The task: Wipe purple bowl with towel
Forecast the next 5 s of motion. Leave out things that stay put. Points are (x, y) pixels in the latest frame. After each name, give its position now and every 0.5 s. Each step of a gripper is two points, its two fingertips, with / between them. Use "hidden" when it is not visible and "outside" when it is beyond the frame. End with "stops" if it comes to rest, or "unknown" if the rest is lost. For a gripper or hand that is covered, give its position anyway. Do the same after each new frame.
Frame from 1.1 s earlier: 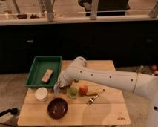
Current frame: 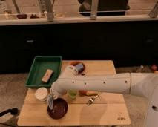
blue-grey towel: (51, 102) (51, 105) (52, 108) (52, 110) (51, 110) (53, 112) (57, 113) (60, 111) (59, 107) (54, 108) (57, 110)
robot's right gripper: (52, 97)/(51, 96) (51, 103)/(50, 101) (52, 104)/(52, 103) (53, 105)/(52, 104) (52, 106)/(52, 105) (54, 110)/(53, 109) (58, 112)/(58, 111) (62, 107)/(61, 106) (61, 103)/(60, 102) (54, 104)/(53, 103) (52, 109)/(52, 107)

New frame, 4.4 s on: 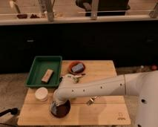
blue-grey towel: (54, 108) (56, 110) (59, 111) (61, 113) (63, 107) (62, 104) (56, 104) (52, 106) (52, 109) (56, 112) (59, 111)
robot's right gripper: (55, 104)/(54, 103) (52, 108)/(51, 107) (54, 111)/(53, 110) (63, 109)/(62, 108) (65, 103)/(64, 102) (63, 100)/(63, 99) (57, 100)/(57, 98) (51, 102)/(50, 101) (53, 106)/(52, 105) (57, 108)/(57, 107) (63, 106)/(62, 105)

